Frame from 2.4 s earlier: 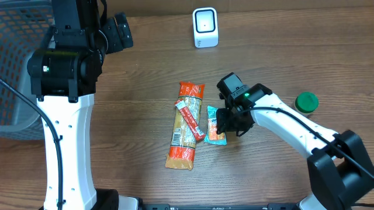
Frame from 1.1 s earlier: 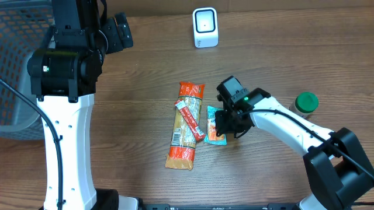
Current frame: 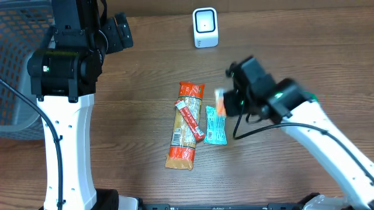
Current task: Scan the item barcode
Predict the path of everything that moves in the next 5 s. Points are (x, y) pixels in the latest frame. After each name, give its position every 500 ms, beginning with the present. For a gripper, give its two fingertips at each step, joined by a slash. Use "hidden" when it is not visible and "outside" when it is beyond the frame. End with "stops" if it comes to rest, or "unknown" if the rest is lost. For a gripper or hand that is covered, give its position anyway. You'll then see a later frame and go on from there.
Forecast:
small orange packet: (223, 102) (238, 56) (224, 44) (215, 27) hidden (210, 17) (212, 18) (243, 43) (274, 74) (278, 100) (277, 103)
robot's right gripper: (232, 102)/(232, 102) (257, 54)/(257, 54) (233, 44)/(233, 44) (229, 30)/(229, 30) (220, 9)/(220, 9) (212, 15)/(212, 15) (209, 22)/(209, 22) (249, 22)/(249, 22) (279, 73)/(279, 73) (280, 103)/(280, 103) (270, 105)/(291, 105)

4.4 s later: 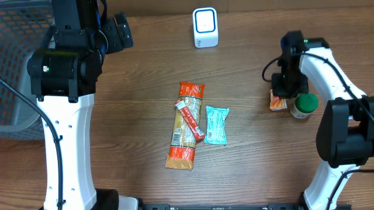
small orange packet: (278, 100) (277, 102) (277, 105) (276, 108) (288, 108) (295, 108) stops
teal snack packet: (216, 125) (216, 125) (216, 125) (216, 125) (216, 125) (216, 125) (216, 125) (216, 125) (221, 123) (238, 119) (243, 118)
jar with green lid: (304, 105) (306, 105) (307, 105) (309, 105) (311, 105) (316, 105) (317, 105) (317, 105) (317, 105) (317, 105) hidden
robot's right gripper: (280, 100)/(280, 100) (271, 105)/(290, 105) (265, 93)/(279, 95) (251, 106)/(261, 107) (268, 109)/(278, 110) (270, 101)/(281, 101) (227, 112)/(241, 112) (219, 124)/(232, 124) (225, 122)/(225, 122) (244, 116)/(245, 116) (248, 105)/(259, 105)

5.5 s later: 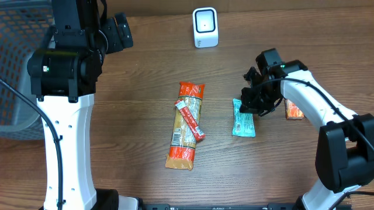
robot's right gripper: (240, 113)/(240, 113) (236, 118)/(236, 118) (242, 121)/(242, 121) (238, 123)/(238, 123) (236, 125)/(236, 125) (231, 130)/(231, 130) (235, 126)/(235, 126) (238, 133)/(238, 133) (233, 123)/(233, 123) (232, 134)/(232, 134) (234, 113)/(234, 113)

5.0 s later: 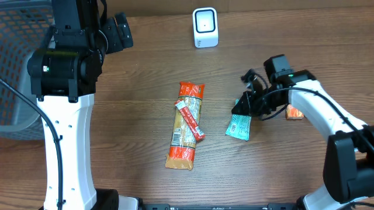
robot's right gripper: (234, 113)/(234, 113) (247, 113)/(247, 113) (249, 121)/(249, 121) (244, 99)/(258, 101) (241, 99)/(266, 102) (244, 94)/(268, 98) (246, 102)/(265, 106) (248, 111)/(262, 116) (246, 114)/(259, 119) (240, 110)/(261, 120) (242, 115)/(260, 123)

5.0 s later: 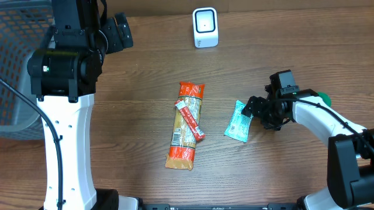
teal snack packet: (240, 121) (240, 121) (239, 121) (238, 118) (247, 100) (261, 74) (254, 45) (231, 25) hidden (213, 6) (210, 10)
robot's right gripper: (242, 115)/(260, 123) (244, 114)/(257, 120) (239, 115)/(249, 119) (242, 116)/(243, 116) (251, 99)/(252, 99) (274, 70)/(274, 70) (265, 31)/(265, 31) (223, 9)/(223, 8) outside (208, 0)/(208, 0) (207, 5)/(207, 5)

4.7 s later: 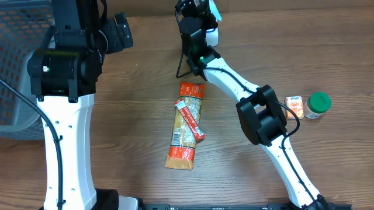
teal snack packet: (210, 8) (210, 11) (212, 14) (229, 12) (244, 32) (258, 67) (272, 103) (280, 118) stops
robot's right gripper: (207, 4)/(207, 4) (208, 9)/(208, 9) (208, 13)/(208, 13) (219, 5)/(219, 5) (256, 45)/(256, 45) (268, 100)/(268, 100) (266, 104)/(283, 102) (263, 114)/(265, 114) (266, 120)/(267, 120) (210, 120)/(216, 119) (187, 120)/(195, 115)

